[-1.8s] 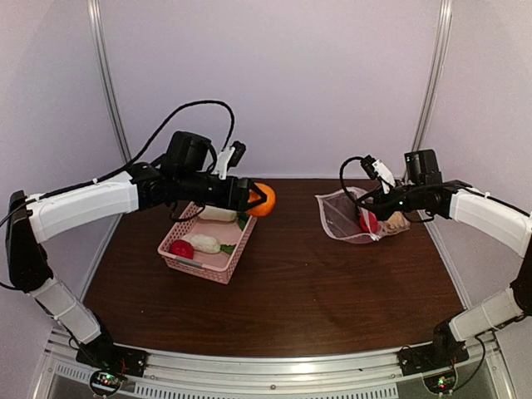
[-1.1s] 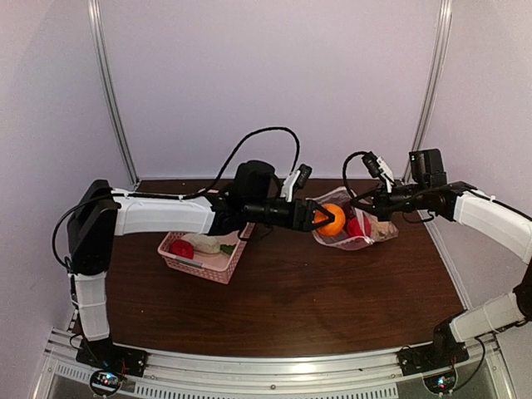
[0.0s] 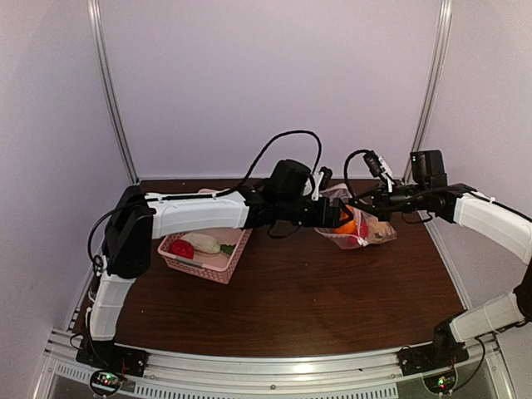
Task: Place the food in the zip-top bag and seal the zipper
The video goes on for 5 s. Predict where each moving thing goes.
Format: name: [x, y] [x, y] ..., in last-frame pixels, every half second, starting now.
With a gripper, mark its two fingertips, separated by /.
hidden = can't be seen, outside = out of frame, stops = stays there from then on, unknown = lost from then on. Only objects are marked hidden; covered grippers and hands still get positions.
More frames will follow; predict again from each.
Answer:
orange: [344, 221] [353, 230] [357, 234] [359, 233] [361, 232] stops
red fruit with orange patch: [181, 250] [181, 250] [181, 250] [181, 250] [181, 250] [181, 250] [181, 250] [180, 252] [192, 245] [231, 223] [295, 214]
robot's left gripper: [331, 218]/[353, 218] [329, 206]/[352, 209] [253, 203]/[284, 218] [165, 212]/[196, 226] [172, 198]/[203, 211] [172, 218]/[199, 228] [168, 233]/[195, 246] [170, 245]/[195, 258] [177, 235]/[197, 245] [211, 212]/[230, 219] [294, 202]/[309, 209]
robot's right gripper: [350, 202]/[350, 202] [351, 201]/[351, 201] [351, 201]/[351, 201] [355, 199]/[355, 199] [360, 191]/[360, 190] [363, 207]/[363, 207] [361, 208]/[361, 208] [356, 210]/[356, 210] stops

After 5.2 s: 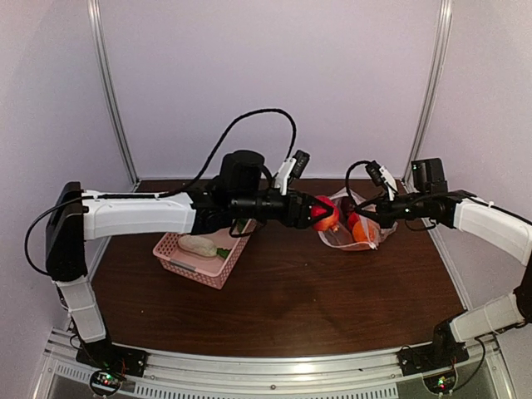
orange: [365, 233] [359, 235] [359, 240] [363, 241] [363, 241] [365, 240] [365, 236] [361, 226] [362, 230] [376, 208] [380, 223]
red fruit with orange patch: [323, 214] [342, 213] [345, 225] [352, 237] [352, 237] [354, 236] [353, 231] [350, 221] [349, 220] [362, 203] [362, 234]
clear zip-top bag: [352, 220] [351, 218] [351, 219] [352, 219] [351, 219] [352, 219] [352, 212] [350, 196] [354, 197] [368, 180] [362, 218]
smooth red apple: [358, 223] [353, 227] [352, 229] hidden hidden hidden [349, 227] [340, 223] [341, 224] [357, 205] [363, 219]
dark purple vegetable: [348, 209] hidden hidden [346, 217] [346, 217] [348, 217] [342, 215] [326, 211] [330, 213] [343, 193] [356, 208]
tan potato-like food: [381, 227] [375, 224] [374, 228] [375, 229] [375, 229] [375, 228] [375, 226] hidden [363, 216] hidden [389, 219]
robot's left gripper: [316, 205]/[331, 211] [333, 204]/[351, 207] [321, 210]/[346, 208] [320, 203]/[350, 203] [309, 224]/[325, 225] [310, 219]/[322, 217] [333, 200]/[333, 200] [334, 192]/[334, 192] [322, 196]/[339, 193] [236, 166]/[260, 171] [196, 213]/[221, 224]
robot's right gripper: [355, 209]/[356, 209] [353, 201]/[353, 201] [352, 199]/[352, 199] [352, 199]/[352, 199] [352, 200]/[353, 200] [355, 204]/[355, 204] [360, 166]/[360, 166] [372, 157]/[372, 157] [374, 161]/[374, 161] [388, 141]/[389, 141] [366, 199]/[366, 199]

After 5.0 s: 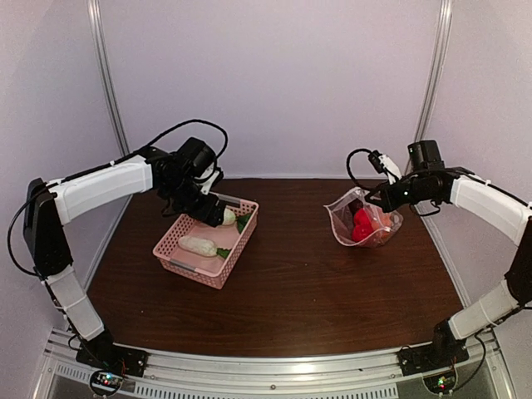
orange: [380, 223] [380, 222] [381, 223] [381, 223] [381, 223] [381, 223] [379, 227] [367, 237] [357, 248] [366, 242] [355, 254]
red fruit with orange patch: [362, 234] [362, 234] [362, 235] [362, 235] [362, 235] [362, 235] [364, 230] [353, 235] [341, 240] [348, 235] [337, 242]
white radish with small leaves: [203, 246] [203, 246] [203, 246] [208, 243] [208, 236] [220, 186] [291, 182] [346, 172] [354, 164] [343, 203] [330, 223]
clear zip-top bag: [362, 218] [362, 219] [362, 221] [362, 221] [362, 221] [362, 221] [360, 213] [356, 211] [349, 219] [356, 210] [347, 213]
smooth red apple: [363, 219] [362, 219] [362, 220] [362, 220] [362, 220] [362, 220] [361, 219] [348, 228] [334, 240] [344, 234] hidden
dark purple vegetable: [356, 208] [355, 208] [354, 208] [354, 209] [354, 209] [354, 209] [356, 203] [340, 214] [326, 226] hidden hidden
tan potato-like food: [389, 219] [389, 219] [389, 219] [389, 219] [389, 219] [389, 218] [382, 213] [362, 221] [356, 234] [364, 228] hidden
robot's left gripper: [196, 212]/[222, 222] [190, 230]/[206, 248] [195, 237]/[204, 256] [206, 235]/[212, 247] [202, 232]/[210, 242] [210, 183]/[222, 189] [280, 183]/[288, 185] [334, 177]/[341, 182] [343, 167]/[353, 175] [337, 170]/[355, 187] [324, 165]/[343, 178]
robot's right gripper: [367, 198]/[367, 198] [364, 200]/[364, 200] [362, 202]/[362, 202] [362, 203]/[362, 203] [362, 203]/[362, 203] [362, 203]/[362, 203] [363, 191]/[363, 191] [365, 174]/[366, 174] [364, 171]/[364, 171] stops

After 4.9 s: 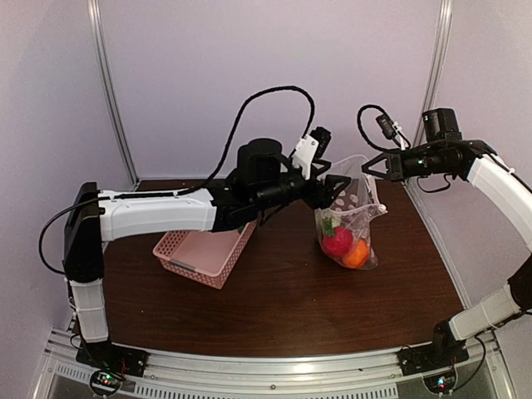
orange: [355, 254] [353, 256] [356, 257] [358, 234] [361, 226] [364, 229] [366, 231] stops
red fruit with orange patch: [338, 241] [335, 245] [337, 248] [344, 223] [346, 220] [346, 232] [346, 240] stops
white radish with small leaves: [330, 222] [328, 227] [330, 226] [338, 204] [338, 200] [334, 211] [331, 221] [330, 228] stops
white radish with large leaves: [221, 216] hidden hidden [221, 216] [221, 216] [221, 216] [221, 216] [221, 216] [222, 216] [222, 225] [215, 243]
clear zip-top bag: [347, 213] [347, 216] [346, 219] [351, 197] [351, 197] [347, 214] [345, 226] stops
smooth red apple: hidden hidden hidden [337, 217] [340, 220] [345, 225] [348, 228] stops
robot's left gripper: [330, 166]/[349, 181] [313, 207]/[327, 207] [316, 208]/[327, 206] [334, 187]/[335, 187] [327, 202]/[334, 201] [268, 200]/[289, 207] [216, 199]/[231, 209] [216, 206]/[224, 222] [212, 206]/[220, 223] [213, 220]/[222, 234] [201, 248]/[216, 257]
robot's right gripper: [363, 169]/[363, 169] [363, 173]/[363, 173] [360, 178]/[360, 178] [366, 163]/[366, 163] [373, 188]/[373, 187] [357, 201]/[357, 201] [349, 215]/[349, 215] stops

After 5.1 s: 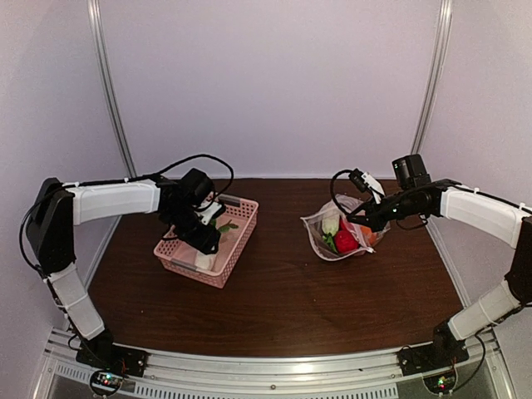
orange: [366, 233] [366, 233] [366, 232] [367, 232] [367, 232] [367, 232] [367, 233] [360, 249] [354, 264] [358, 263] [355, 270]
red fruit with orange patch: [346, 242] [347, 242] [347, 242] [347, 241] [347, 241] [347, 241] [351, 234] [344, 245] [336, 255] [338, 252] [334, 263]
white radish with small leaves: [330, 228] [330, 228] [330, 227] [331, 227] [331, 227] [331, 227] [332, 217] [325, 229] [317, 239] [321, 235] [317, 241]
white radish with large leaves: [209, 245] [203, 242] [200, 243] [200, 244] [201, 238] [206, 191] [292, 177] [324, 168] [344, 177] [338, 221] [336, 234]
clear zip-top bag: [343, 229] [344, 229] [344, 229] [345, 229] [345, 229] [345, 229] [347, 216] [344, 219] [339, 228] [345, 227] [340, 231]
tan potato-like food: hidden hidden hidden hidden hidden hidden [364, 218] [356, 232] hidden hidden hidden
robot's left gripper: [200, 243]/[216, 252] [195, 233]/[215, 240] [186, 238]/[206, 242] [189, 243]/[209, 246] [192, 240]/[209, 243] [198, 196]/[215, 196] [289, 175]/[301, 182] [321, 163]/[332, 173] [340, 173]/[353, 188] [334, 163]/[357, 191] [291, 147]/[322, 163]
robot's right gripper: [349, 218]/[349, 218] [350, 217]/[350, 217] [350, 217]/[350, 217] [351, 216]/[351, 216] [351, 216]/[351, 216] [351, 216]/[351, 216] [352, 195]/[352, 195] [355, 185]/[355, 185] [358, 179]/[358, 179] [358, 183]/[358, 183] [356, 192]/[356, 192]

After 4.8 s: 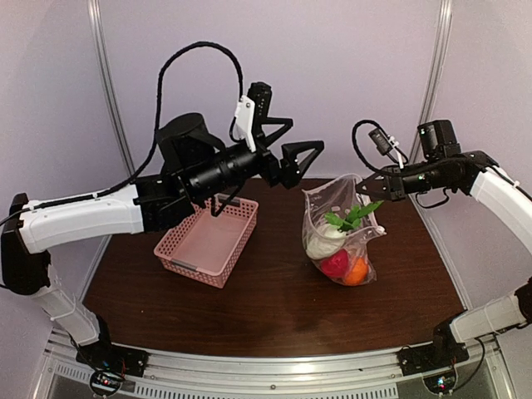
orange: [355, 270] [354, 267] [357, 249] [342, 244] [351, 245] [358, 238] [338, 241] [347, 233] [353, 240] [310, 264] [360, 238]
red fruit with orange patch: [334, 263] [334, 261] [338, 242] [333, 242] [341, 245] [345, 235] [335, 233] [340, 236] [348, 241] [316, 248] [354, 231]
white radish with small leaves: [317, 241] [317, 239] [320, 221] [310, 222] [317, 229] [329, 217] [313, 213] [314, 226] [320, 225] [284, 233] [326, 214]
white radish with large leaves: [336, 234] [337, 231] [342, 211] [344, 215] [348, 221] [354, 207] [352, 198] [346, 214] [351, 213] [323, 216] [348, 187]
clear zip-top bag: [340, 231] [340, 228] [342, 209] [336, 213] [341, 216] [348, 206] [334, 206] [334, 208] [340, 210] [307, 228] [347, 198]
smooth red apple: hidden hidden hidden [319, 240] [329, 242] hidden [315, 235] [328, 234] [331, 237] [289, 255] [336, 231]
dark purple vegetable: hidden hidden hidden [297, 224] hidden hidden [292, 222] [299, 227] [309, 227] [261, 248] [315, 217]
tan potato-like food: hidden hidden hidden hidden [337, 222] hidden hidden hidden hidden hidden [351, 215]
robot's left gripper: [292, 124]/[323, 146] [299, 205]/[321, 209] [316, 207]/[316, 207] [332, 206]/[332, 206] [324, 202]/[324, 202] [317, 168]/[317, 168] [334, 173]/[334, 173] [326, 217]/[326, 217] [334, 203]/[334, 203] [312, 189]/[313, 189] [327, 179]/[327, 179]
robot's right gripper: [357, 189]/[357, 189] [356, 191]/[356, 191] [356, 181]/[356, 181] [363, 171]/[363, 171] [366, 170]/[367, 170] [371, 149]/[371, 149] [361, 159]/[362, 159] [353, 167]/[353, 167] [351, 174]/[352, 174] [347, 176]/[347, 176] [357, 154]/[358, 154]

